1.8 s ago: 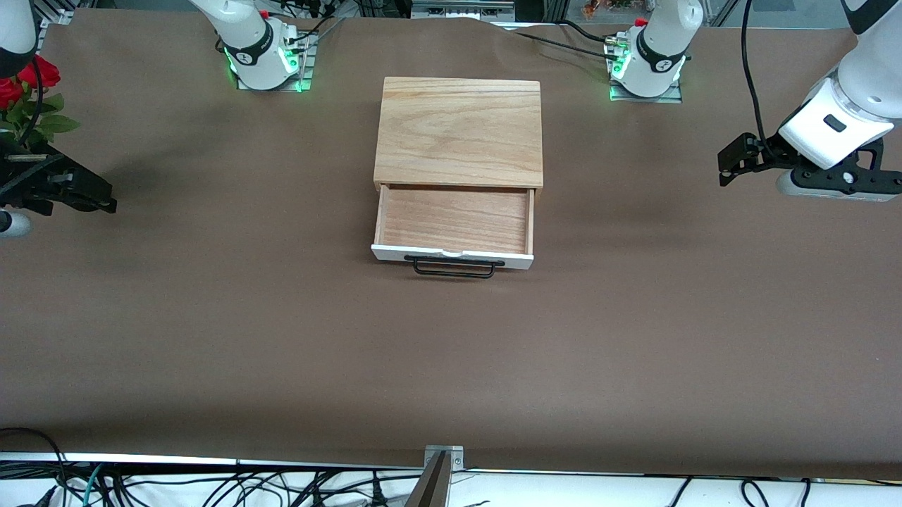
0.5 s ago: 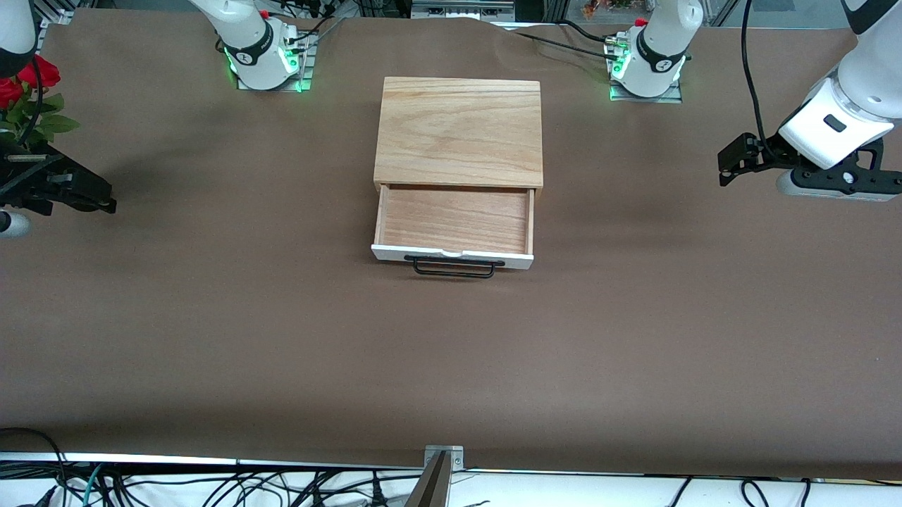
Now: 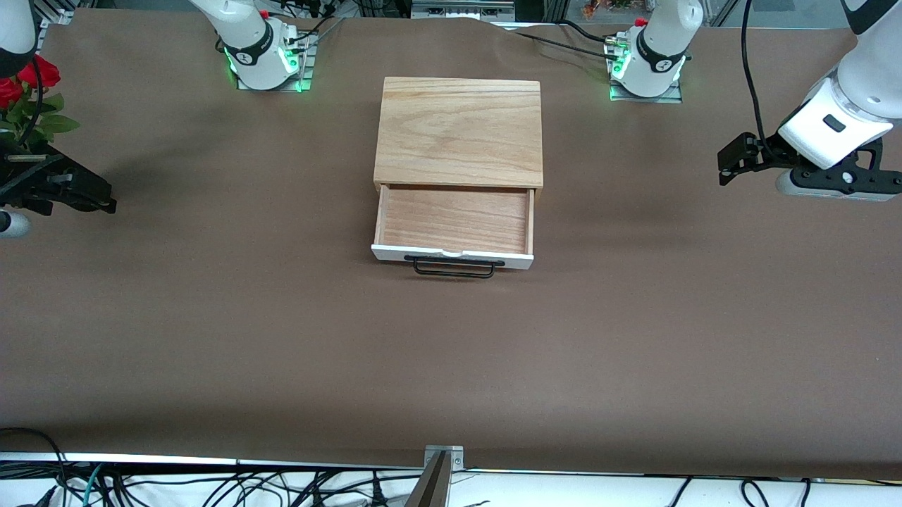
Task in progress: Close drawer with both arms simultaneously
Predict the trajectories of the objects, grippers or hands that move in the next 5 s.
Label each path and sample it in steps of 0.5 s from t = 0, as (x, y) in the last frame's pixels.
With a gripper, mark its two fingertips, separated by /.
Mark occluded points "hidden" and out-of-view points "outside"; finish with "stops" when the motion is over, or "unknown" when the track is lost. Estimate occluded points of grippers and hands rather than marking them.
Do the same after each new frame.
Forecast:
robot's left gripper: (722, 180)/(780, 185) (721, 177)/(779, 182) (720, 177)/(778, 181) (715, 177)/(772, 182) (708, 179)/(765, 185) (654, 189)/(704, 200) (571, 257)/(614, 270) (512, 284)/(550, 295) (488, 276)/(525, 288) (481, 269)/(516, 280) (483, 258)/(519, 269)
robot's right gripper: (53, 211)/(112, 209) (54, 211)/(112, 209) (54, 211)/(112, 209) (55, 212)/(113, 210) (85, 226)/(137, 223) (169, 265)/(217, 256) (271, 294)/(315, 279) (338, 306)/(378, 290) (378, 296)/(417, 283) (392, 276)/(429, 264) (393, 270)/(430, 258)

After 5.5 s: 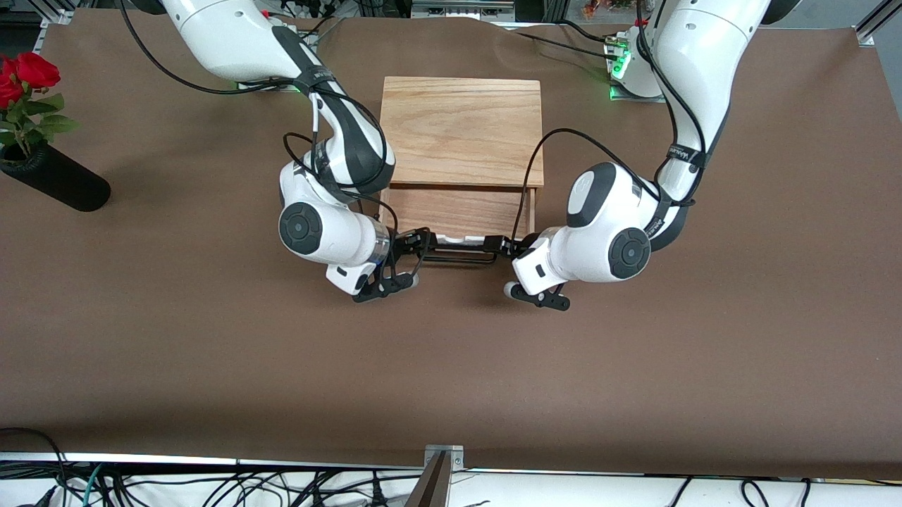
wooden drawer with white front: (455, 204) (457, 188) (457, 174) (458, 162) stops
robot's left gripper: (485, 247)/(521, 258) (493, 228)/(528, 238) (503, 211)/(537, 222) (510, 198)/(544, 209) (515, 192)/(548, 202) (524, 197)/(558, 210) (570, 218)/(611, 233) (646, 240)/(698, 252) (705, 236)/(764, 244) (719, 188)/(776, 192) (720, 186)/(775, 190)
robot's right gripper: (395, 260)/(432, 248) (401, 244)/(437, 231) (400, 231)/(435, 217) (398, 219)/(432, 206) (395, 211)/(429, 197) (394, 211)/(429, 197) (395, 210)/(431, 195) (353, 248)/(389, 230) (273, 268)/(311, 253) (203, 277)/(243, 267) (126, 258)/(181, 249)

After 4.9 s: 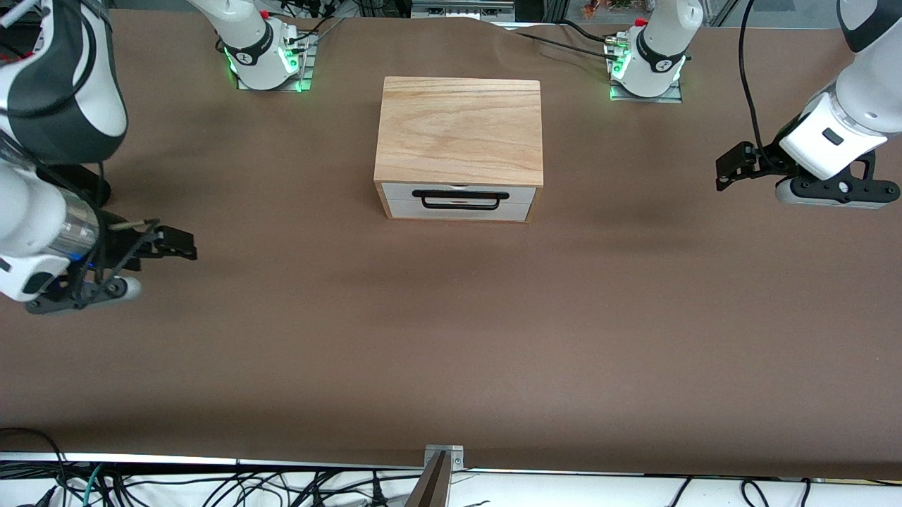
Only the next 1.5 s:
robot's right gripper: (143, 266)/(194, 256) (74, 248)/(133, 242) (52, 219)/(114, 215) (57, 202)/(115, 206)

